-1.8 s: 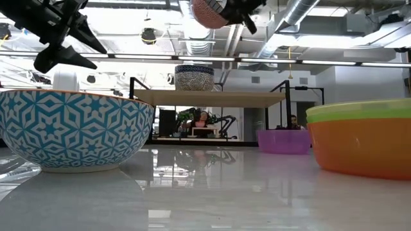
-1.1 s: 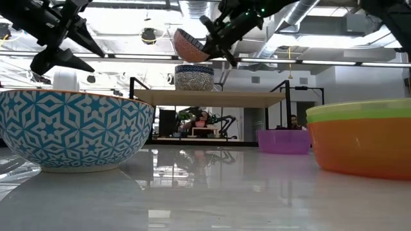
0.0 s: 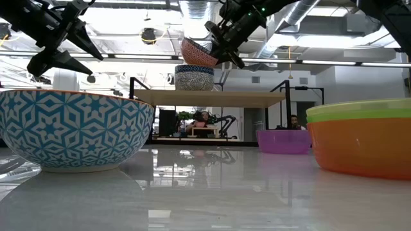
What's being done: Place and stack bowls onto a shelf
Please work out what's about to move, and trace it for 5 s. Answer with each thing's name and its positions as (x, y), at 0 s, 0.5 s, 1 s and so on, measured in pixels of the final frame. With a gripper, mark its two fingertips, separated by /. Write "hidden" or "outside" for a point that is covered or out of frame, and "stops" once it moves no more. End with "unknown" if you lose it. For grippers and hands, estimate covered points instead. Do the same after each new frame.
red patterned bowl: (199, 54) (199, 57) (199, 60) (198, 60) (197, 64) stops
robot's left gripper: (94, 71)/(103, 59) (94, 72)/(103, 60) (92, 73)/(101, 62) (92, 73)/(102, 62) (92, 74)/(101, 63) (92, 74)/(101, 63) (97, 67)/(106, 55) (100, 64)/(108, 51) stops
robot's right gripper: (206, 66)/(207, 67) (203, 66)/(206, 69) (203, 65)/(206, 69) (200, 61)/(204, 66) (199, 59)/(204, 66) (198, 37)/(202, 44) (213, 32)/(217, 39) (207, 51)/(211, 58) (203, 42)/(207, 49) (210, 51)/(213, 56) (211, 60)/(214, 64)

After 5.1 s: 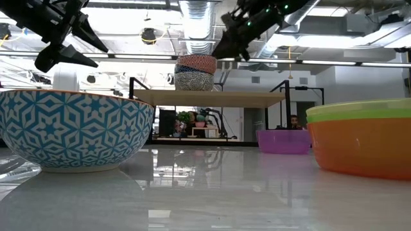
turquoise star-patterned bowl: (74, 128) (74, 128) (74, 128) (74, 128) (74, 128) (73, 128) (70, 128) (73, 127) (91, 123) (113, 121) (133, 122)
robot's left gripper: (100, 64)/(108, 51) (115, 33)/(120, 16) (125, 17)/outside (150, 18)/outside (116, 59)/(115, 37) (98, 95)/(91, 78) (90, 134)/(81, 123) (89, 138)/(89, 138) (106, 137)/(106, 137) (119, 137)/(119, 136) (131, 136)/(131, 136)
robot's right gripper: (211, 54)/(214, 58) (236, 33)/(239, 39) (282, 67)/(282, 73) (299, 34)/(299, 41) (309, 13)/(310, 22) (311, 27)/(314, 36) (316, 29)/(320, 39) (310, 30)/(314, 39) (282, 16)/(288, 25) outside/(282, 4) outside

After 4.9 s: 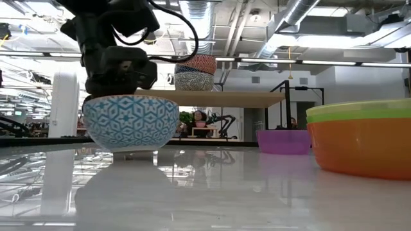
turquoise star-patterned bowl: (131, 122) (139, 122) (144, 123) (146, 124) (147, 124) (148, 123) (147, 123) (146, 123) (148, 123) (162, 111) (174, 105)
robot's left gripper: (129, 136)/(129, 136) (132, 136)/(132, 136) (137, 136)/(137, 135) (137, 136)/(137, 135) (138, 135)/(139, 135) (139, 135)/(139, 134) (139, 135)/(139, 134) (139, 135)/(139, 134) (139, 135)/(139, 134) (148, 130)/(148, 130) (164, 121)/(164, 121)
robot's right gripper: outside outside outside outside outside outside outside outside outside (285, 1)/(289, 7) (273, 13)/(276, 19)

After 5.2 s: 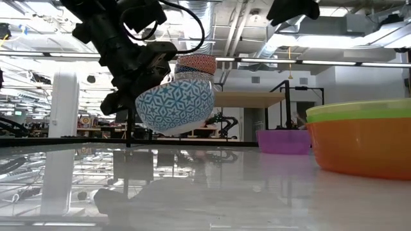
turquoise star-patterned bowl: (175, 107) (167, 112) (160, 117) (154, 122) (155, 122) (154, 122) (152, 124) (149, 127) (147, 131) stops
robot's left gripper: (163, 122)/(164, 122) (155, 127)/(155, 126) (150, 130)/(150, 130) (145, 132)/(145, 132) (145, 132)/(145, 132) (145, 132)/(145, 132) (145, 133)/(145, 133) (144, 134)/(144, 133) (136, 137)/(137, 137) (136, 137)/(136, 137) (134, 137)/(138, 134)
robot's right gripper: (268, 20)/(271, 26) (262, 23)/(268, 30) (261, 14)/(267, 23) (261, 14)/(267, 22) (261, 14)/(267, 23) (255, 16)/(262, 25) (253, 17)/(261, 27) (241, 47)/(250, 56) (222, 65)/(234, 76) (206, 77)/(224, 92) (206, 76)/(224, 90)

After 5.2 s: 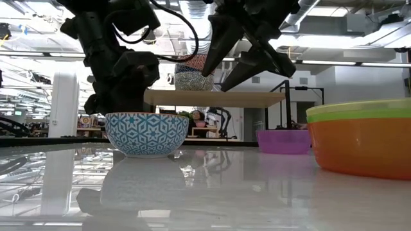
turquoise star-patterned bowl: (147, 134) (157, 130) (155, 132) (153, 133) (151, 134) (151, 134) (154, 132) (157, 130) (163, 119) (168, 61) (180, 10)
robot's left gripper: (135, 137)/(143, 131) (142, 120)/(150, 108) (142, 104)/(149, 91) (135, 40)/(137, 18) (123, 17)/outside (117, 25)/(118, 6) (118, 29)/(119, 11) (118, 30)/(119, 13) (117, 33)/(118, 17) (110, 42)/(112, 28) (106, 46)/(108, 32)
robot's right gripper: (207, 75)/(224, 90) (203, 83)/(220, 96) (196, 84)/(213, 97) (190, 86)/(208, 100) (178, 90)/(192, 100) (186, 110)/(199, 115) (183, 127)/(197, 131) (193, 140)/(195, 140) (200, 136)/(202, 136) (193, 76)/(194, 77) (201, 20)/(202, 22)

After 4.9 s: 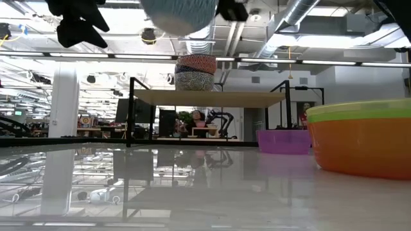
turquoise star-patterned bowl: (179, 8) (186, 20) (194, 32) (202, 44) (203, 44) (202, 43) (201, 43) (200, 42) (203, 43) (202, 42) (202, 40)
robot's left gripper: (107, 45)/(109, 31) (105, 48)/(107, 35) (106, 49)/(109, 36) (107, 50)/(112, 37) (107, 50)/(113, 38) (107, 50)/(113, 38) (107, 52)/(113, 41) (112, 59)/(120, 49) (114, 66)/(122, 57) stops
robot's right gripper: (197, 28)/(199, 30) (206, 15)/(207, 16) (210, 44)/(211, 45) (213, 52)/(214, 53) (213, 52)/(214, 53) (212, 51)/(212, 52) (210, 49)/(210, 50) (209, 48)/(210, 48) (212, 50)/(212, 51) (208, 47)/(209, 48) (209, 48)/(209, 48)

